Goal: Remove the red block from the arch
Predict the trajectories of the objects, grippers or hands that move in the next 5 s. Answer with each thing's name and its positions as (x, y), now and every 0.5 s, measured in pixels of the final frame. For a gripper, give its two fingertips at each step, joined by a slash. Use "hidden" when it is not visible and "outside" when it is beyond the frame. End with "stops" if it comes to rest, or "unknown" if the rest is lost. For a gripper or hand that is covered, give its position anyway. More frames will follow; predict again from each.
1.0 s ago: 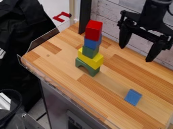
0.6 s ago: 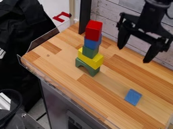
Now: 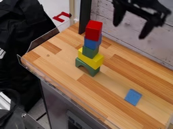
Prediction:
red block: (94, 30) (94, 30) (94, 30) (94, 30) (94, 30) (94, 30) (93, 31) (94, 28) (126, 22) (136, 48) (135, 65)
black robot gripper: (116, 26)/(141, 39) (101, 13)/(126, 23) (91, 11)/(116, 19) (89, 14)/(113, 22) (85, 18)/(110, 25) (80, 26)/(105, 32) (82, 29)/(102, 33) (85, 26)/(103, 30) (117, 20)/(135, 25) (128, 45)/(144, 52) (128, 62)/(143, 70)

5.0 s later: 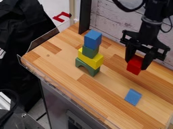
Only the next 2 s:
red block: (135, 65) (132, 68) (128, 71) (127, 72) (127, 72)
black robot gripper: (128, 62)/(143, 70) (124, 66)/(139, 72) (121, 69)/(135, 75) (121, 58)/(137, 66) (122, 39)/(144, 50)

